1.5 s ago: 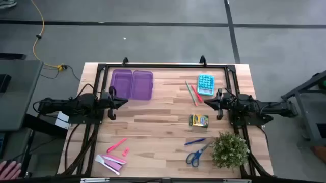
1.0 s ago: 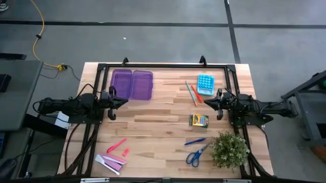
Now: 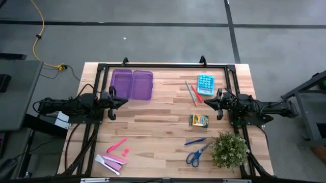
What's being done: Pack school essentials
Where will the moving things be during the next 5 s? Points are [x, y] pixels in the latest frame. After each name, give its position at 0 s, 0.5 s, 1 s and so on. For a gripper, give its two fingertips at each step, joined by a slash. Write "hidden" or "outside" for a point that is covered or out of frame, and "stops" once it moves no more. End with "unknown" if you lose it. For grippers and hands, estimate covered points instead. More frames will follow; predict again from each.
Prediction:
robot's left gripper: [128, 101]/[128, 101] [128, 101]/[128, 101] [128, 101]/[128, 101] [128, 101]/[128, 101] [128, 101]/[128, 101] [128, 101]/[128, 101] [118, 92]/[118, 92] [123, 87]/[123, 87] [126, 89]/[126, 89] stops
robot's right gripper: [204, 102]/[204, 102] [204, 102]/[204, 102] [204, 102]/[204, 102] [204, 102]/[204, 102] [216, 86]/[216, 86] [219, 77]/[219, 77] [194, 85]/[194, 85] [184, 91]/[184, 91] [188, 128]/[187, 121] [193, 152]/[190, 146] [191, 157]/[189, 152]

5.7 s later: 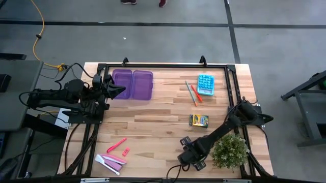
blue-handled scissors: hidden hidden hidden hidden [180, 140] [171, 112] [170, 101] [170, 99] [168, 95] [166, 90] [165, 88]
robot's left gripper: [126, 89]/[126, 89] [126, 88]/[126, 88] [126, 88]/[126, 88] [126, 87]/[126, 87] [126, 88]/[126, 88] [134, 94]/[134, 94] [140, 98]/[140, 98] [147, 100]/[147, 100] [155, 94]/[156, 94] [157, 90]/[160, 95] [159, 85]/[162, 91]
robot's right gripper: [191, 159]/[189, 154] [191, 156]/[189, 152] [189, 153]/[189, 152] [189, 150]/[189, 150] [173, 134]/[173, 134] [164, 106]/[164, 106] [168, 92]/[168, 92] [168, 89]/[168, 89] [168, 83]/[168, 83] stops

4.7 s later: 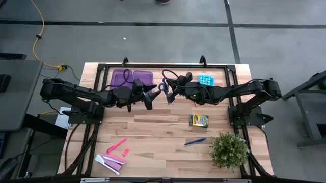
blue-handled scissors: [165, 88] [165, 88] [165, 88] [165, 91] [153, 86] [137, 79] [131, 89] [132, 92] [131, 81] hidden [119, 82]
robot's left gripper: [157, 86]/[161, 92] [161, 85]/[164, 91] [164, 87]/[165, 90] [166, 94]/[166, 96] [165, 97]/[166, 97] [139, 77]/[139, 78] [127, 93]/[127, 93] [131, 94]/[131, 94] [133, 83]/[134, 83] [124, 75]/[124, 75] [127, 79]/[128, 80]
robot's right gripper: [167, 80]/[167, 80] [167, 81]/[167, 81] [167, 81]/[167, 81] [166, 83]/[166, 83] [164, 86]/[166, 84] [172, 80]/[177, 74] [172, 98]/[171, 93] [175, 98]/[175, 98] stops

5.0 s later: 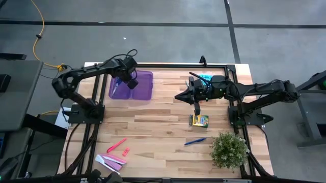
robot's left gripper: [127, 79]/[128, 80] [127, 81]/[128, 81] [127, 81]/[128, 82] [128, 76]/[131, 79] [138, 60]/[140, 63] [126, 69]/[124, 74] [132, 82]/[131, 90] [134, 84]/[133, 91] [134, 85]/[133, 91] [126, 120]/[126, 125] [115, 138]/[117, 143]
robot's right gripper: [175, 97]/[175, 97] [175, 97]/[175, 97] [175, 97]/[175, 97] [175, 97]/[175, 97] [175, 97]/[175, 97] [174, 95]/[174, 95] stops

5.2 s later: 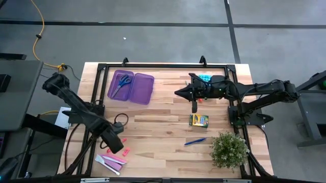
pink pen: [117, 145] [117, 145] [117, 145] [117, 146] [128, 128] [142, 105] [141, 92] [139, 81] [132, 76] [123, 82] [123, 88]
robot's left gripper: [114, 140]/[117, 144] [115, 142]/[118, 147] [115, 143]/[117, 147] [117, 144]/[117, 144] [121, 139]/[121, 140] [143, 105]/[143, 105] [147, 92]/[147, 92] [147, 87]/[147, 88] [127, 71]/[127, 71] [122, 85]/[122, 85] [123, 90]/[123, 90]

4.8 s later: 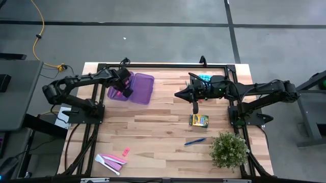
robot's left gripper: [123, 88]/[123, 88] [122, 90]/[123, 91] [125, 84]/[128, 87] [136, 65]/[138, 69] [136, 85]/[135, 89] [136, 91]/[136, 91] stops
robot's right gripper: [175, 95]/[175, 95] [175, 95]/[175, 95] [175, 95]/[175, 95] [175, 95]/[175, 95] [174, 93]/[174, 93] [174, 92]/[174, 92] [182, 85]/[183, 84] [190, 98]/[196, 95] [192, 98]/[197, 96] [190, 98]/[194, 97] [192, 100]/[194, 99]

